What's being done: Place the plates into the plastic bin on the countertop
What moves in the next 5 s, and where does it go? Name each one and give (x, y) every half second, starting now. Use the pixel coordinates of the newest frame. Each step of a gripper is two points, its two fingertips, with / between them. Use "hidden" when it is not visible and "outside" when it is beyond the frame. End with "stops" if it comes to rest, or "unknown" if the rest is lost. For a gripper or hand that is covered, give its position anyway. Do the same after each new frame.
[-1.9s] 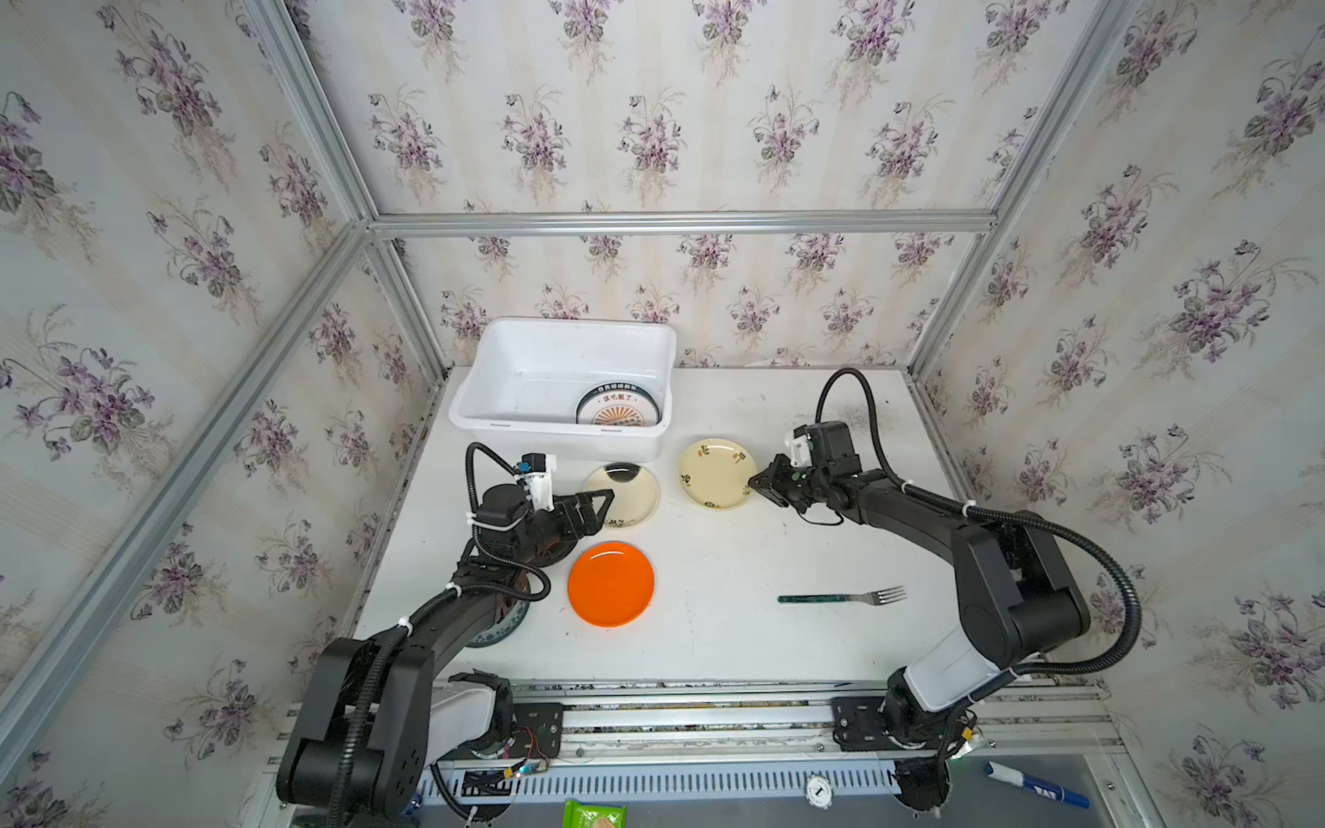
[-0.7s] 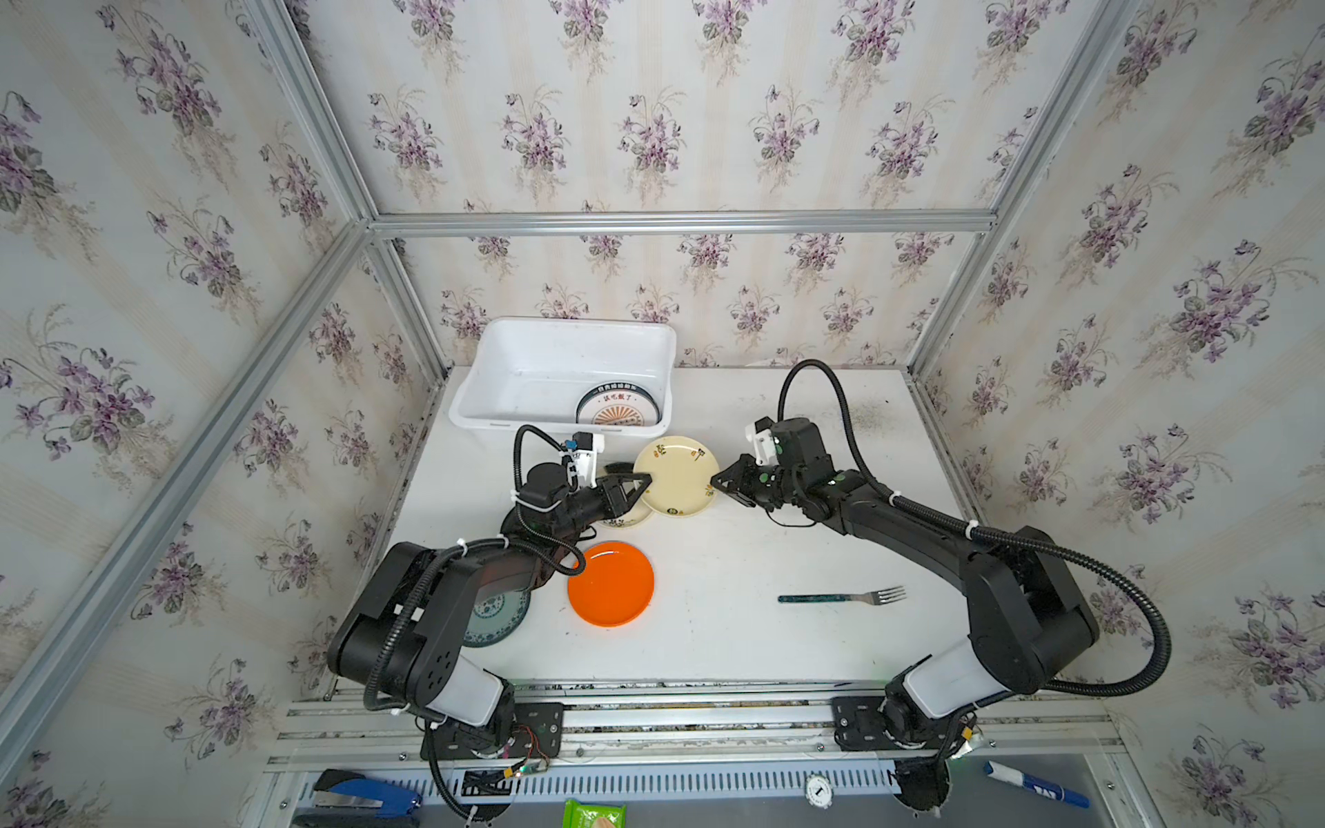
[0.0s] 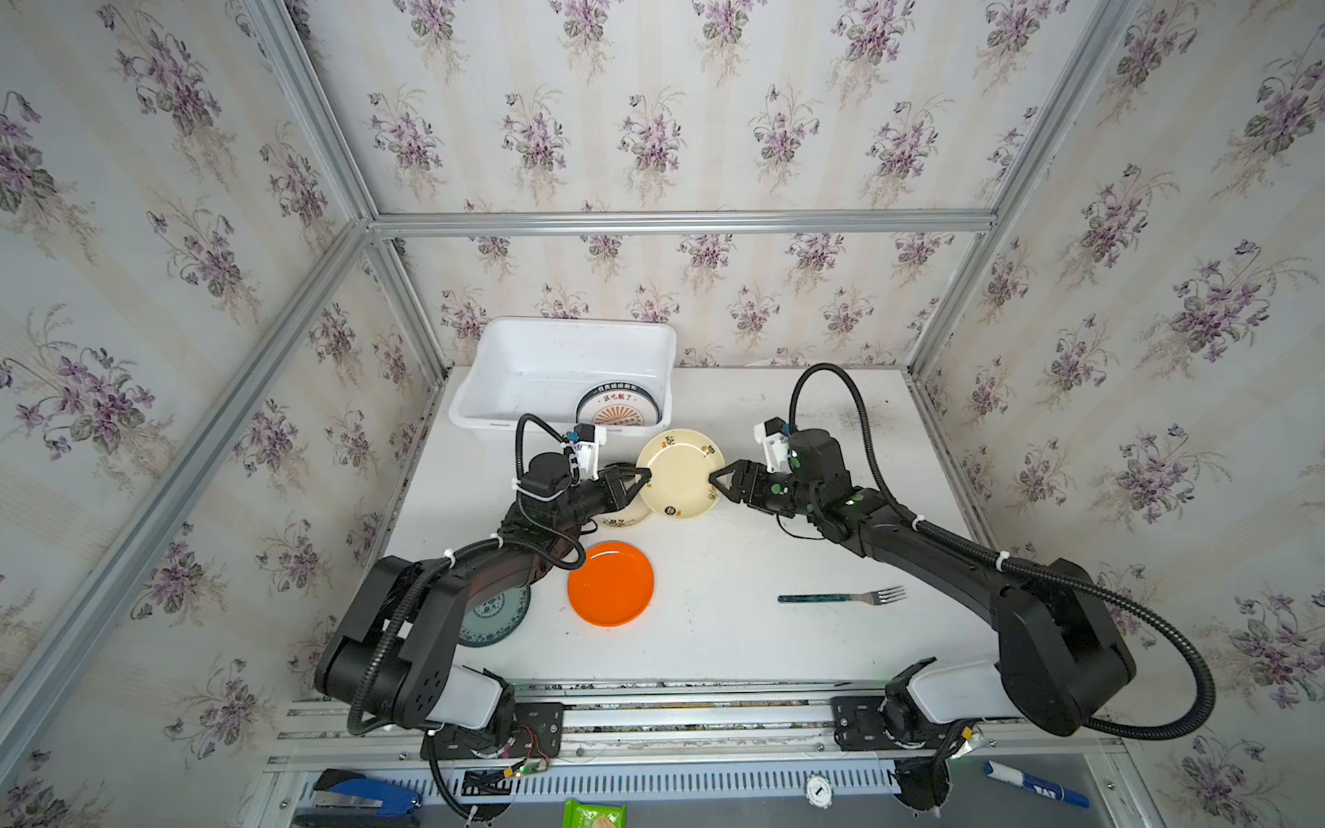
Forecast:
yellow plate with small motifs: (681, 472) (671, 441) (639, 387) (605, 365) (599, 392) (609, 407) stops
robot's left gripper: (648, 473)/(649, 472) (639, 450)/(641, 450) (603, 386)/(606, 385) (566, 366)/(569, 364) (574, 391)/(578, 388) (570, 401)/(593, 388) (553, 391)/(592, 372) (521, 421)/(567, 400) (492, 505)/(541, 481) (503, 581)/(546, 552) (532, 597)/(562, 575)
robot's right gripper: (710, 478)/(731, 486) (735, 483)/(763, 484) (748, 491)/(784, 487) (750, 497)/(787, 493) (748, 500)/(784, 498) (746, 500)/(781, 500) (743, 500)/(778, 501) (737, 506)/(770, 505) (717, 519)/(744, 519) (709, 515)/(735, 512) (706, 516)/(732, 514)

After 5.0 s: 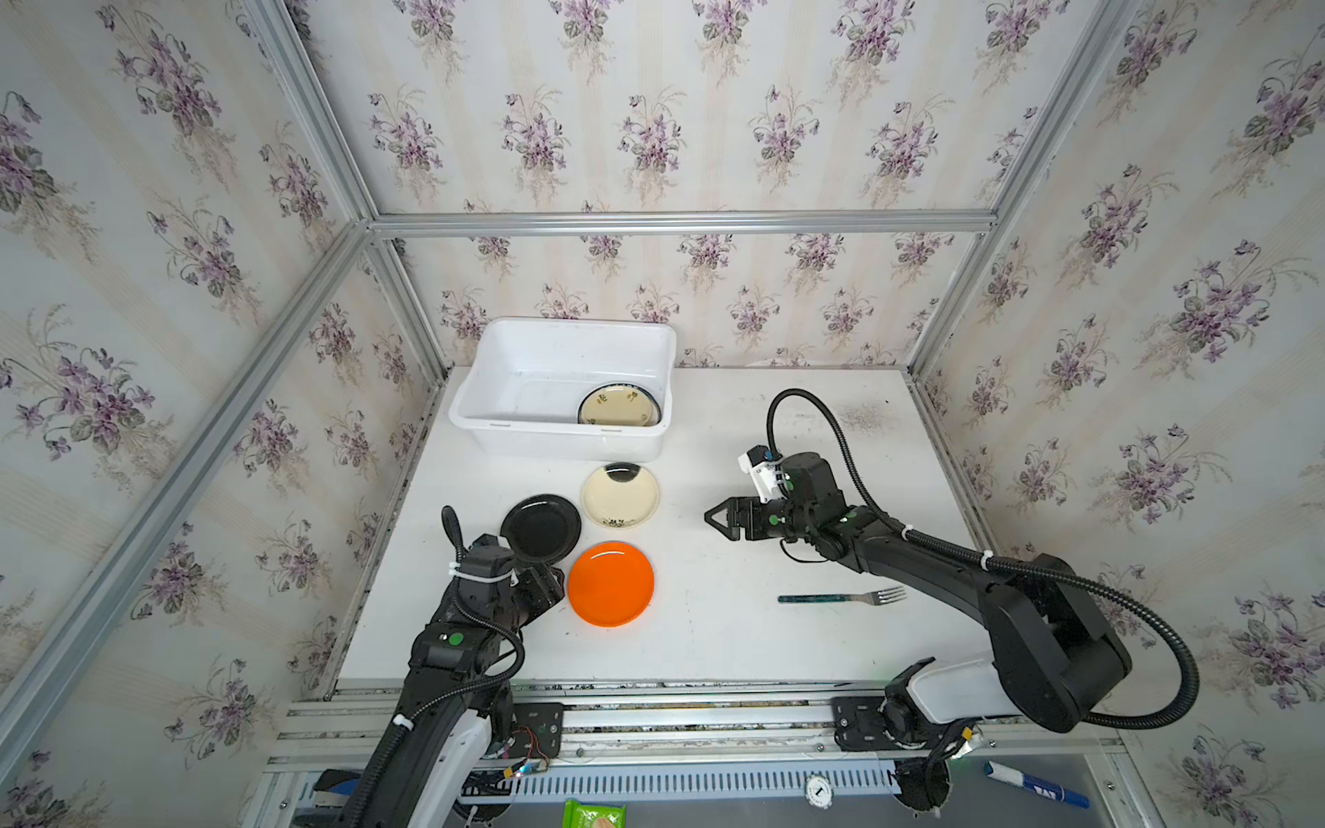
orange plate: (611, 584) (611, 584) (616, 581) (627, 575) (629, 562) (632, 544) (638, 522) (646, 497) (651, 465) (641, 429) (616, 399)
robot's left gripper: (532, 597)/(562, 574) (552, 599)/(575, 582) (571, 591)/(586, 580) (588, 585)/(592, 582) (593, 569)/(595, 568) (596, 551)/(598, 550) (598, 532)/(600, 531) (608, 500)/(610, 499) (612, 464)/(614, 463) (603, 431)/(605, 430) (577, 404)/(580, 403)
robot's right gripper: (706, 516)/(732, 514) (703, 517)/(729, 515) (704, 517)/(729, 516) (706, 519)/(732, 518) (706, 518)/(732, 518) (705, 519)/(733, 519) (710, 514)/(746, 513) (720, 514)/(759, 513) (726, 511)/(766, 510) (730, 511)/(771, 509) (735, 510)/(777, 508)

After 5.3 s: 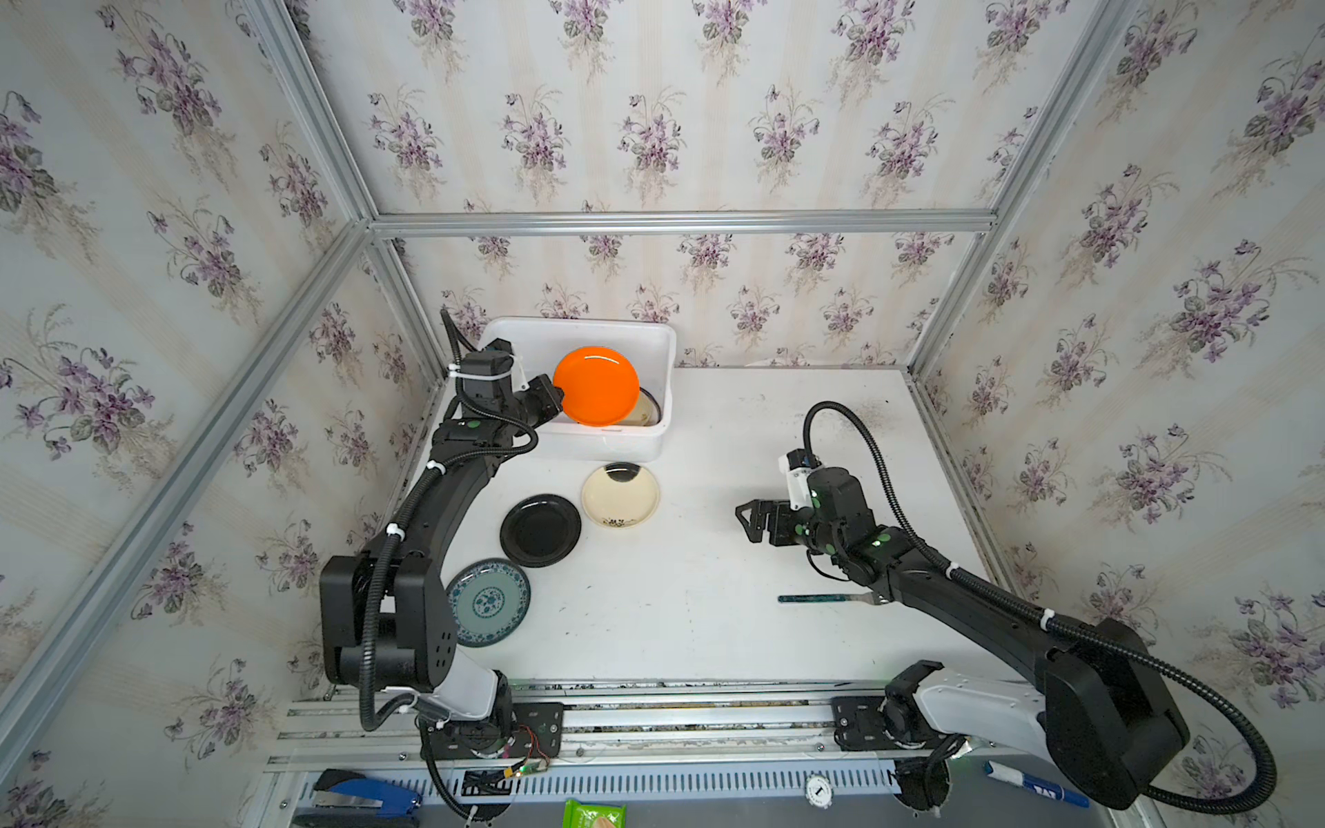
orange plate: (596, 385) (594, 368) (603, 388) (607, 401) (612, 406) stops
robot's left gripper: (559, 393)/(562, 391) (560, 369)/(562, 368) (571, 391)/(573, 390) (577, 399)/(579, 398) (576, 402)/(587, 397) (553, 398)/(592, 383) (536, 412)/(578, 394) (505, 503)/(550, 480) (486, 571)/(528, 536) (510, 597)/(549, 562) (535, 590)/(574, 562)
robot's right gripper: (737, 510)/(779, 509) (731, 507)/(773, 506) (722, 502)/(763, 503) (716, 498)/(756, 501) (714, 495)/(753, 500) (720, 491)/(759, 497) (731, 495)/(769, 501) (743, 504)/(780, 507) stops

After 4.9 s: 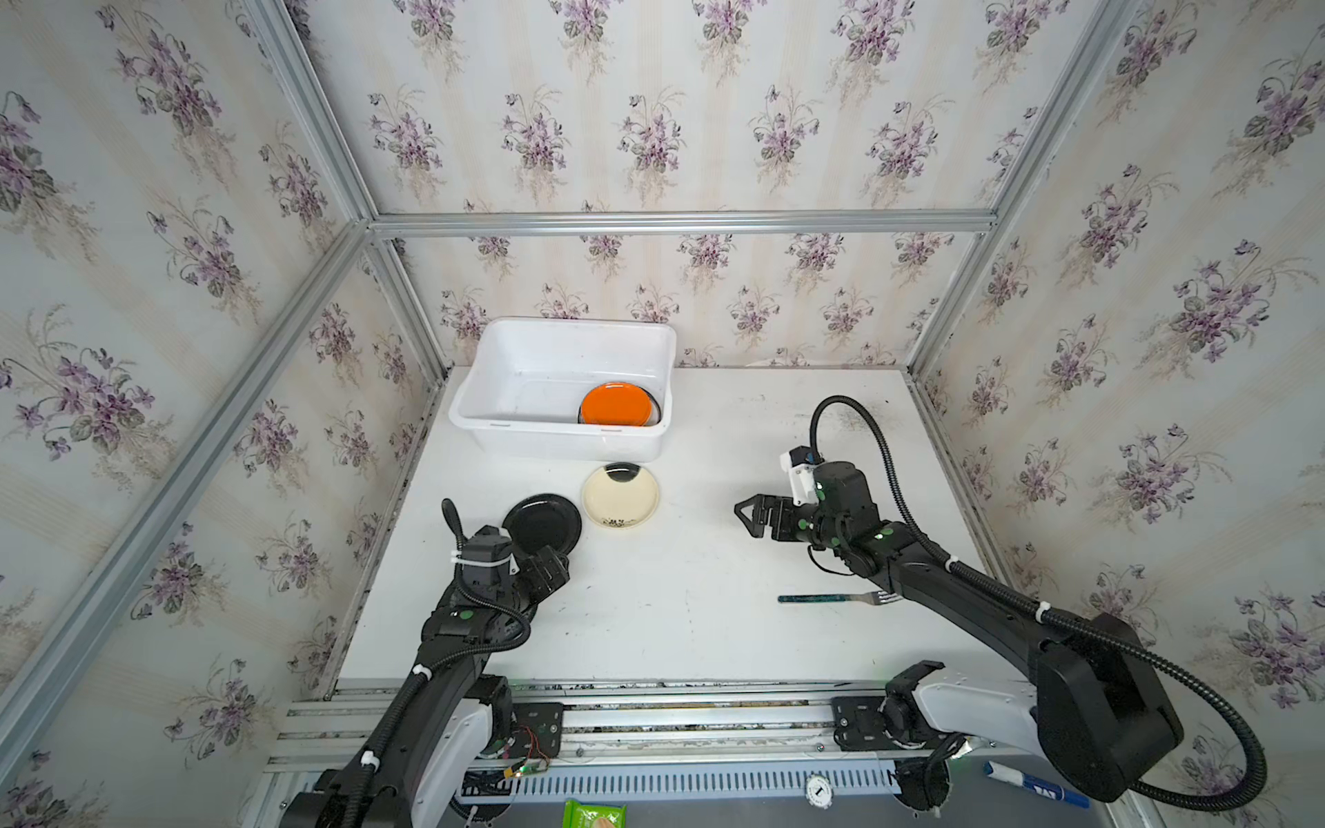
teal patterned plate: hidden hidden (569, 604) (617, 571) (619, 569) (619, 569) (619, 569) (619, 569) (619, 569) (631, 563) (639, 557)
robot's left gripper: (528, 592)/(567, 562) (557, 587)/(599, 563) (601, 574)/(644, 555) (652, 550)/(692, 534) (606, 542)/(650, 526) (550, 574)/(595, 552) (559, 586)/(591, 569) (569, 586)/(591, 574) (579, 577)/(590, 571) (594, 567)/(597, 565) (605, 558)/(607, 557)
robot's right gripper: (736, 508)/(775, 510) (738, 506)/(777, 509) (748, 506)/(788, 510) (763, 503)/(804, 510) (763, 503)/(802, 509) (751, 505)/(787, 510) stops

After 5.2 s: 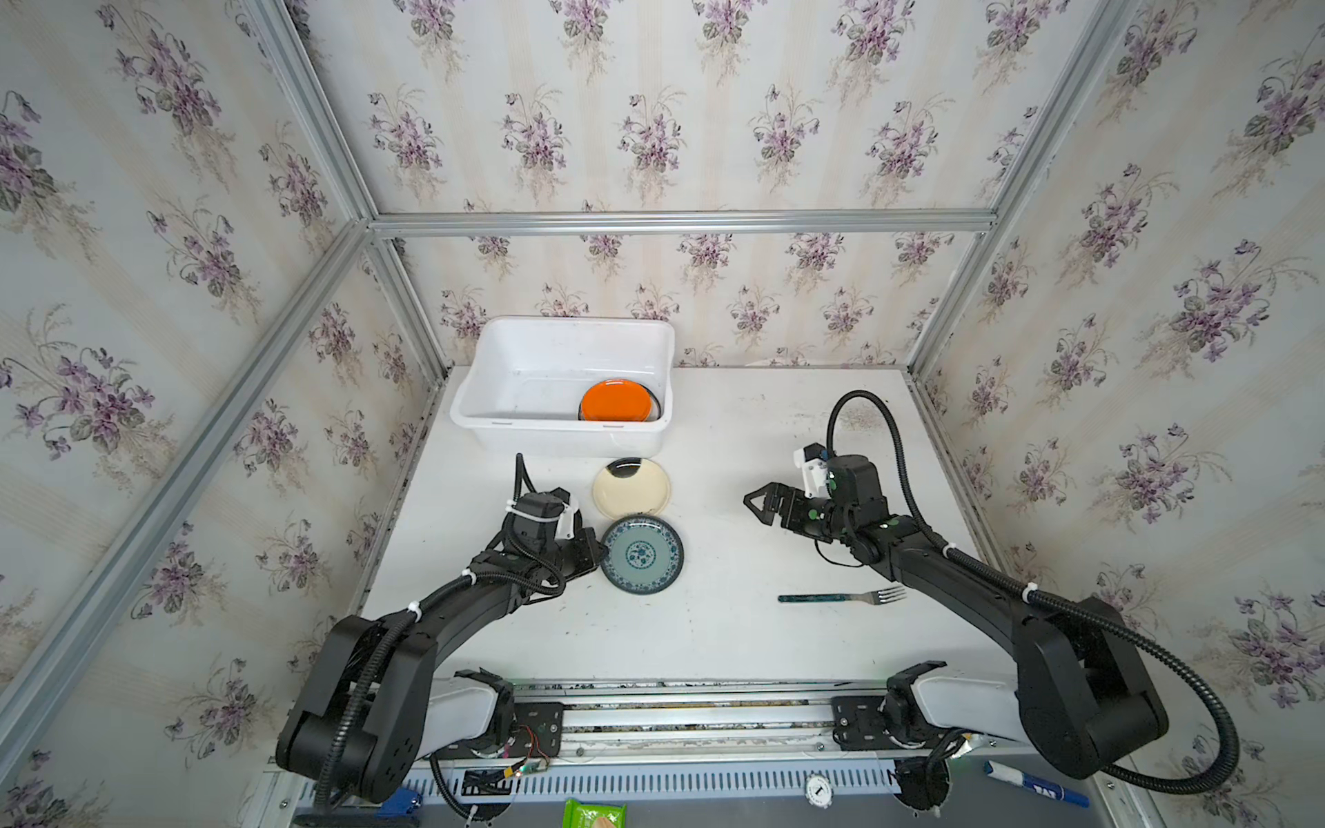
teal patterned plate: (642, 555) (645, 532) (660, 479) (667, 416) (634, 387) (608, 369) (607, 391) (610, 404) stops
robot's left gripper: (605, 553)/(607, 552) (605, 538)/(607, 538) (624, 480)/(626, 479) (627, 415)/(629, 414) (589, 351)/(591, 350) (579, 365)/(582, 364) (583, 385)/(586, 384) (571, 384)/(603, 382) (561, 364)/(610, 362) (541, 377)/(594, 373) (508, 451)/(563, 440)
robot's right gripper: (745, 500)/(779, 511) (742, 491)/(776, 503) (739, 474)/(773, 485) (744, 472)/(777, 482) (753, 468)/(789, 472) (758, 476)/(796, 480) (758, 481)/(795, 488) (762, 487)/(799, 496) (765, 490)/(800, 500) (762, 495)/(794, 509) (740, 494)/(770, 508)

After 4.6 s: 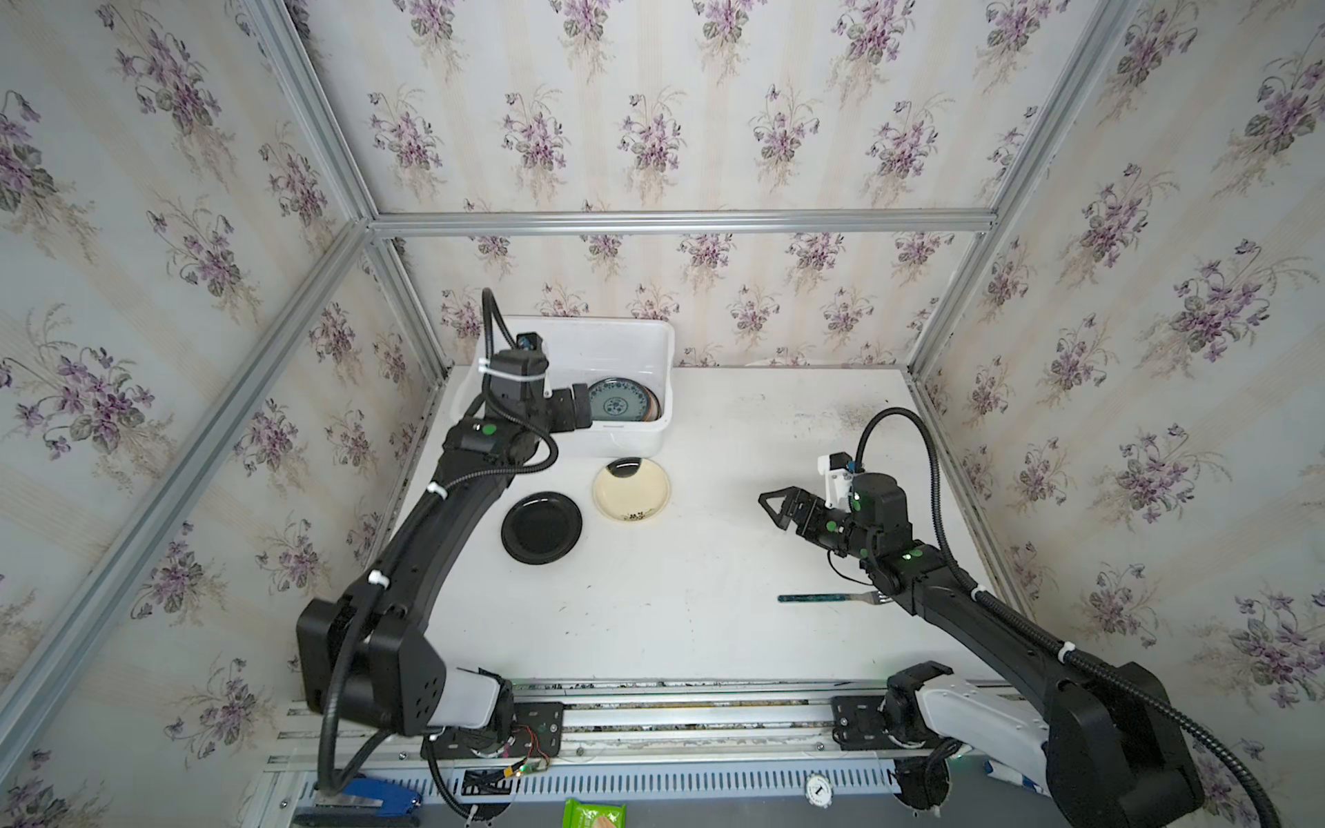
cream plate with dark patch: (631, 489) (631, 489) (631, 489) (631, 489) (631, 489) (627, 490) (623, 494) (636, 485) (651, 469) (655, 460) (658, 452)
robot's left gripper: (529, 401)/(584, 395) (507, 468)/(562, 456) (524, 508)/(573, 493) (531, 516)/(577, 500) (527, 524)/(572, 505) (526, 531)/(570, 512) (525, 534)/(569, 514) (533, 527)/(576, 509) (569, 496)/(605, 484) (605, 470)/(619, 464) (629, 458)/(630, 457)
robot's right gripper: (761, 498)/(791, 513) (728, 489)/(757, 502) (686, 486)/(712, 498) (670, 482)/(688, 490) (661, 483)/(676, 490) (651, 491)/(662, 496) (656, 496)/(660, 497) (676, 503)/(679, 504) (689, 467)/(692, 467) (692, 470)/(694, 471) (692, 458)/(698, 461)

